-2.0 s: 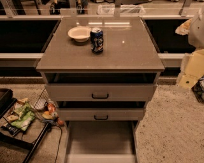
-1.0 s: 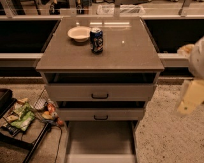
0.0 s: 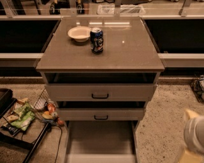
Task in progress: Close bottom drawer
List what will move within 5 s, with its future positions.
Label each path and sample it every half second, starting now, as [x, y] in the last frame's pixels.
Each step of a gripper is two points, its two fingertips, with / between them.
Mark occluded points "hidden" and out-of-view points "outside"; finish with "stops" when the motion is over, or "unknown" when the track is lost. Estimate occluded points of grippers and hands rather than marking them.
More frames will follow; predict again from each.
robot gripper with yellow fingers: [186, 111]/[179, 162] [182, 127]/[177, 162] [179, 131]/[174, 162] [172, 132]/[168, 162] [157, 137]/[154, 162] [153, 152]/[151, 162] outside outside outside outside outside

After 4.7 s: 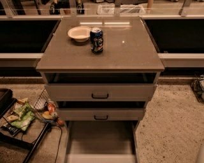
gray drawer with black handle: [101, 146] [101, 146] [101, 146] [101, 144] [101, 143] [101, 138] [101, 138] [101, 136] [101, 131] [101, 129] [101, 128]
robot gripper with yellow fingers: outside outside outside outside outside [127, 162]/[136, 162] [121, 162]/[132, 162] [119, 154]/[132, 154] [120, 145]/[133, 145] [119, 141]/[132, 141] [118, 138]/[131, 138]

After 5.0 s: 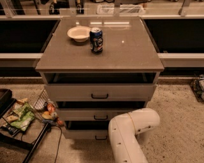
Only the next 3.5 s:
robot gripper with yellow fingers: [118, 138]/[131, 138] [117, 136]/[131, 136] [117, 135]/[130, 134] [117, 133]/[129, 133] [116, 134]/[128, 133] [122, 140]/[133, 137] [135, 147]/[143, 140] [159, 156]/[165, 147]

